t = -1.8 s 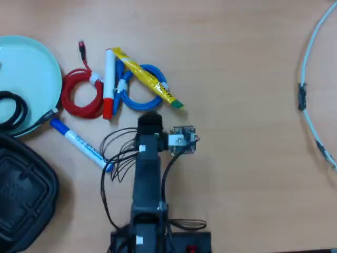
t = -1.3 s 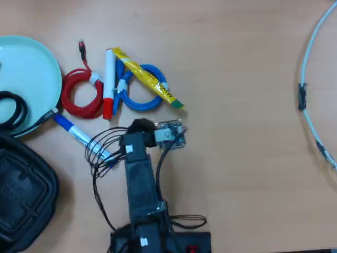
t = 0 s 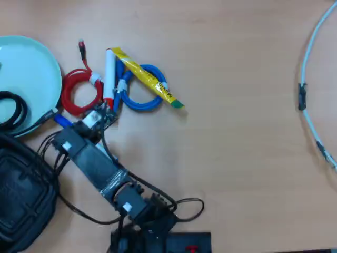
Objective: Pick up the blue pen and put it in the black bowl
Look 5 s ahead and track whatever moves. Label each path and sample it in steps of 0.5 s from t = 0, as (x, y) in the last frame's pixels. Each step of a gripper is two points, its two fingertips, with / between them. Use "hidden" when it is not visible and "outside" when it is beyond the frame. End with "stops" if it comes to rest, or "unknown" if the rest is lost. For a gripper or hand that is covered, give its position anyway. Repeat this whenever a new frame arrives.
blue and white pen: (86, 140) (86, 140) (86, 140) (86, 140) (86, 140) (86, 140) (86, 140) (83, 141) (78, 144) (83, 146) (87, 147)
black robot gripper: (81, 140)/(87, 134) (72, 151)/(79, 142) (71, 151)/(78, 142) (71, 149)/(79, 139) (74, 143)/(83, 134) (77, 140)/(86, 132) (76, 140)/(85, 131) (74, 141)/(81, 133) (69, 144)/(76, 137) (74, 147)/(80, 138) (79, 149)/(84, 140)

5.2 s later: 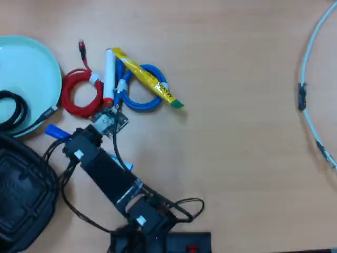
blue and white pen: (89, 148) (57, 163) (27, 176) (15, 183) (15, 190) (17, 193) (24, 192) (30, 191) stops
black plastic bowl: (6, 192) (6, 192) (6, 192) (6, 192) (3, 192) hidden (0, 206) (0, 206) (0, 206) (30, 192) (30, 192)
black robot gripper: (81, 150)/(86, 141) (49, 167)/(52, 157) (21, 182)/(22, 171) (10, 190)/(10, 179) (9, 196)/(9, 185) (10, 200)/(10, 189) (17, 197)/(18, 186) (22, 195)/(24, 184) stops

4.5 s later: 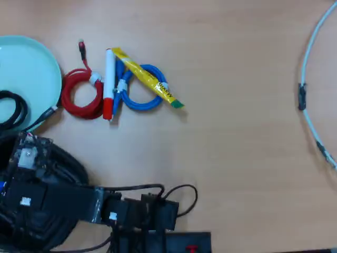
black robot gripper: (24, 195)/(25, 184) (23, 194)/(25, 184) (23, 194)/(25, 183) (24, 194)/(25, 184) (24, 196)/(26, 185) (23, 199)/(24, 186) (16, 201)/(18, 186) (21, 177)/(26, 163) (54, 161)/(61, 150) (99, 160)/(106, 155) (144, 160)/(151, 160)

